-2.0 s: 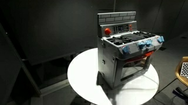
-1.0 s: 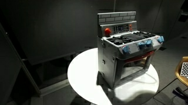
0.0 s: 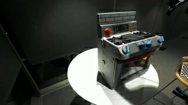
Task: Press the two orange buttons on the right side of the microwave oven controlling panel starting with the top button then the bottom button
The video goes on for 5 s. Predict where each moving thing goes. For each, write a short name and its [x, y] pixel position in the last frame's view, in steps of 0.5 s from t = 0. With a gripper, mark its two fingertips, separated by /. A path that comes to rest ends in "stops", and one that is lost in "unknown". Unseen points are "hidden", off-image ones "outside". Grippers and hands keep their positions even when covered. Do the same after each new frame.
black two-finger robot gripper: [168, 15]/[186, 13] [167, 14]/[186, 12] [163, 14]/[181, 14] [157, 17]/[173, 17] [150, 21]/[165, 21] [148, 21]/[163, 22] [148, 20]/[163, 21] [144, 21]/[158, 22] [138, 23]/[151, 24] [133, 25]/[146, 27] [131, 25]/[143, 28]

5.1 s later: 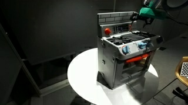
black two-finger robot gripper: [131, 25]/[143, 28] [130, 25]/[142, 28] [129, 26]/[141, 29] [130, 25]/[142, 28] [132, 26]/[145, 28] [136, 27]/[149, 28] [136, 28]/[150, 29] [136, 28]/[149, 29] stops

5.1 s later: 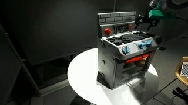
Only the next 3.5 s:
black two-finger robot gripper: [135, 29]/[148, 30] [133, 29]/[145, 31] [132, 30]/[144, 32] [131, 30]/[143, 32] [131, 30]/[143, 32] [133, 28]/[145, 30] [141, 26]/[153, 26] [154, 23]/[167, 22]

